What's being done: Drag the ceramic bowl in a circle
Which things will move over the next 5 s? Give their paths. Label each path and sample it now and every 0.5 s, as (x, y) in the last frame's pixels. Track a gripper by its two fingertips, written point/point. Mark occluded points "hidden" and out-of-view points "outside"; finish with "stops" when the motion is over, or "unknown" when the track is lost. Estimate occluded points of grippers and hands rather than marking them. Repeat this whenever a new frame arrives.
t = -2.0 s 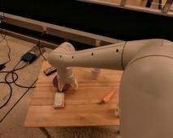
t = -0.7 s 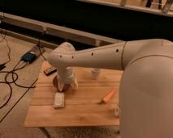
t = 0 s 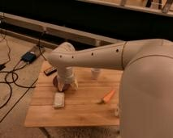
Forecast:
purple ceramic bowl: (63, 82) (63, 82) (63, 82) (63, 82) (63, 82) (63, 82) (63, 82) (63, 82) (62, 81) (64, 78) (68, 74)
robot's right gripper: (61, 91)/(78, 89) (61, 91)/(78, 89) (62, 86)/(78, 85) (64, 83)/(78, 84) (65, 82)/(78, 84) (65, 83)/(78, 85) (65, 83)/(78, 85) (67, 84)/(77, 85) (71, 84)/(73, 84) (73, 82)/(74, 82) (76, 77)/(77, 77)

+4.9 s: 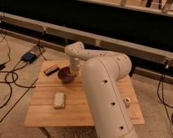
purple ceramic bowl: (67, 75) (74, 74) (75, 81) (66, 84) (61, 83) (66, 76) (76, 75) (77, 79) (68, 85) (60, 84) (60, 77)
robot's right gripper: (75, 77)/(76, 78) (82, 77)/(83, 77) (84, 83)/(85, 83) (75, 88)/(76, 88) (70, 83)/(71, 83) (73, 77)/(74, 77) (85, 77)/(85, 77) (87, 82)/(88, 82) (79, 86)/(80, 86) (68, 84)/(69, 84) (67, 78)/(68, 78)

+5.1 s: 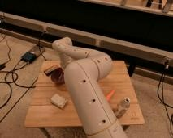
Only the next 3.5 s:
purple ceramic bowl: (60, 76) (63, 77) (67, 79) (69, 80) stops
robot's right gripper: (68, 77)/(69, 77) (79, 75)/(80, 75) (81, 81)/(82, 81) (77, 83)/(78, 83) (74, 83)/(79, 83) stops

